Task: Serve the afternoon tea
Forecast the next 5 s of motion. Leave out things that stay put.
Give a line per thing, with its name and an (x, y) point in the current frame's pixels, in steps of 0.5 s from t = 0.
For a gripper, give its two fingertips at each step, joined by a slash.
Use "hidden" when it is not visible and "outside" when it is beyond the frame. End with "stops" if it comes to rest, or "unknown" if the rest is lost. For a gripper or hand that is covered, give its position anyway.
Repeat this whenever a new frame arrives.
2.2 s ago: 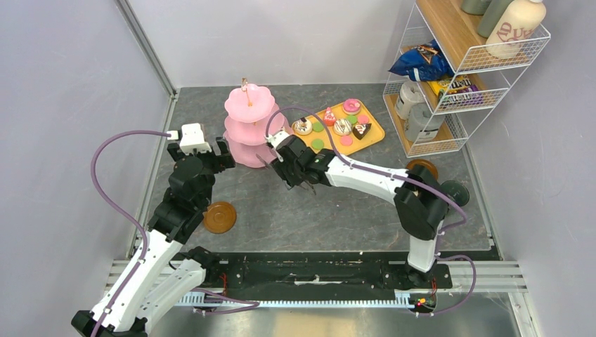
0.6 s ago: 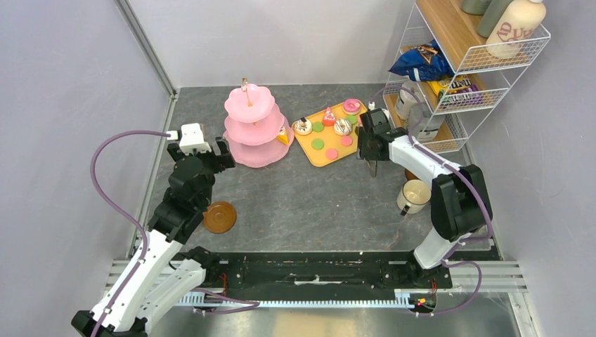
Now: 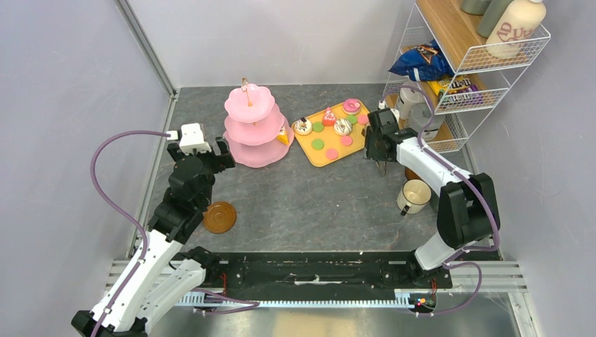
metal tongs: (377, 151) (373, 144) (375, 144) (361, 148) (328, 160) (298, 168) (279, 166) (278, 165) (293, 166) (310, 163) (341, 133)
chocolate cake slice: (363, 129) hidden hidden (329, 124) (306, 139) (270, 154) (251, 154) stops
robot's right gripper: (370, 156)/(384, 158) (365, 150)/(380, 152) (367, 153)/(377, 154) (357, 147)/(366, 147) (325, 170)/(333, 166) (291, 177)/(297, 172) (274, 172)/(280, 167) (270, 174)/(280, 165) (280, 173)/(290, 164) (312, 172)/(323, 162) (341, 143)/(355, 138)

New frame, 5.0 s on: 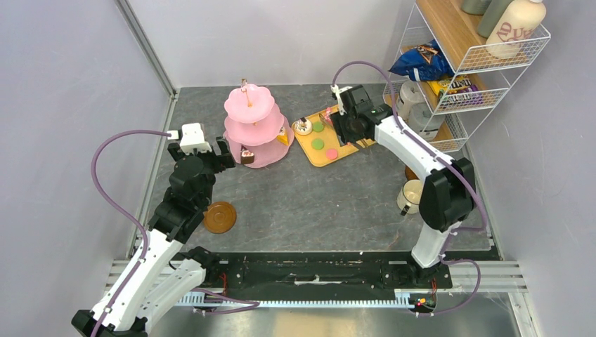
metal tongs: (344, 131) (341, 130) (342, 126) (344, 120) (331, 140) (309, 159) (291, 164) (290, 161) (286, 160) (299, 163) (326, 152)
red strawberry cake slice: (329, 117) (328, 116) (327, 109) (325, 101) (307, 123) (281, 147) (266, 157) stops
robot's right gripper: (342, 141)/(356, 136) (339, 138)/(352, 133) (340, 139)/(347, 137) (341, 126)/(349, 124) (330, 149)/(337, 145) (306, 167)/(312, 162) (289, 171)/(295, 166) (290, 169)/(296, 164) (288, 171)/(299, 162) (299, 170)/(310, 159) (328, 158)/(341, 153)

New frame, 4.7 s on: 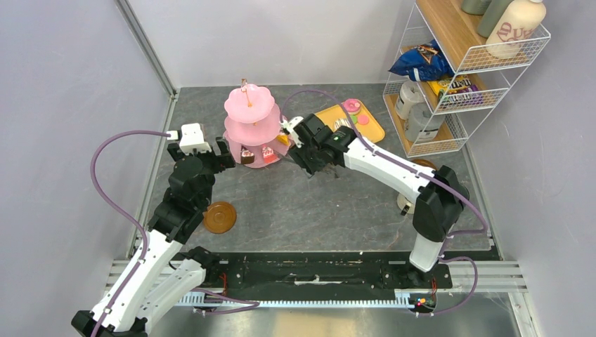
metal tongs: (306, 165) (336, 145) (361, 135) (360, 138) (356, 141) (355, 140) (347, 127) (312, 116) (302, 121) (292, 126) (288, 127)
striped white donut: (343, 127) hidden (343, 127) (342, 127) (341, 127) (339, 123) (326, 108) (288, 91) hidden hidden hidden
robot's right gripper: (307, 171)/(318, 161) (333, 152)/(346, 149) (358, 143)/(371, 146) (352, 145)/(363, 149) (347, 148)/(357, 152) (349, 149)/(355, 151) (344, 134)/(350, 136) (303, 125)/(308, 125) (299, 131)/(305, 131) (285, 132)/(291, 132) (274, 133)/(282, 132)

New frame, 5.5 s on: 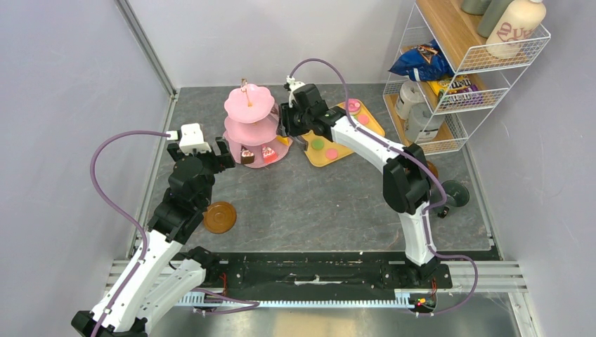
metal tongs: (289, 127) (303, 122) (325, 129) (321, 135) (317, 141) (315, 143) (314, 144) (315, 144) (315, 144) (313, 142) (305, 136)
white donut with chocolate topping: hidden hidden (302, 127) (302, 127) (302, 127) (302, 127) (302, 127) (302, 127) (302, 127) (298, 125) (287, 120)
robot's right gripper: (278, 132)/(288, 130) (295, 128)/(306, 126) (320, 136)/(331, 137) (315, 148)/(325, 152) (309, 144)/(319, 150) (309, 147)/(319, 153) (308, 151)/(316, 156) (307, 147)/(315, 151) (309, 148)/(317, 152) (315, 148)/(321, 150) (316, 132)/(321, 133)

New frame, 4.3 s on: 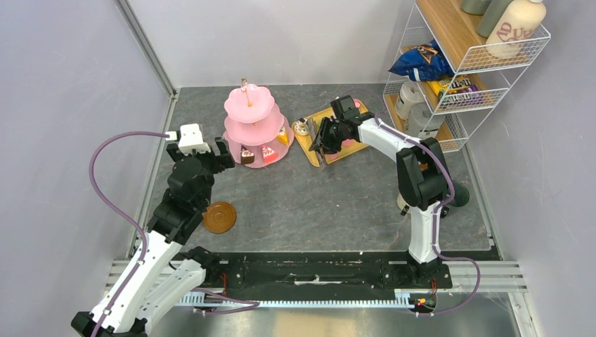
metal tongs: (316, 143) (308, 138) (299, 133) (295, 130) (295, 132) (296, 134) (315, 130) (337, 124) (357, 119) (355, 119) (351, 121)
white donut with chocolate topping: (302, 127) (290, 121) (279, 116) (271, 114) (270, 118) stops
robot's right gripper: (311, 150)/(317, 152) (319, 138)/(324, 140) (299, 128)/(304, 129) (291, 140)/(297, 140) (289, 143)/(296, 144) (287, 142)/(298, 142) (312, 128)/(324, 129) (347, 121)/(360, 120) (353, 126)/(365, 122) stops

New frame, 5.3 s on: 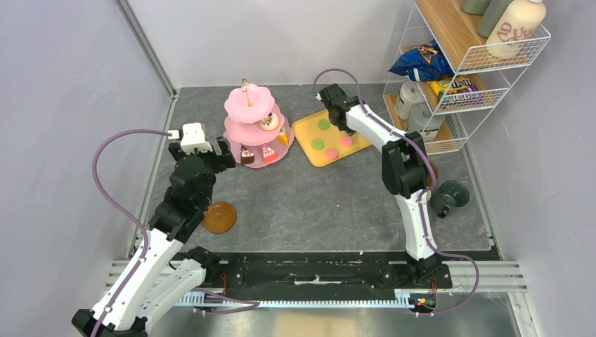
metal tongs: (346, 120) (338, 121) (325, 129) (302, 146) (275, 154) (263, 152) (263, 148) (263, 147) (265, 148) (282, 150) (304, 154)
pink donut: hidden hidden (327, 109) (299, 120) hidden hidden hidden hidden (250, 131) stops
robot's left gripper: (197, 146)/(227, 141) (197, 146)/(227, 141) (195, 146)/(225, 141) (179, 150)/(209, 141) (172, 153)/(202, 141) stops
robot's right gripper: (359, 128)/(367, 120) (358, 129)/(362, 124) (347, 130)/(351, 125) (319, 153)/(322, 147) (290, 161)/(292, 155) (276, 156)/(278, 149) (276, 148)/(278, 142) (276, 149)/(279, 142) (275, 152)/(279, 140) (285, 156)/(290, 143) (323, 160)/(331, 149)

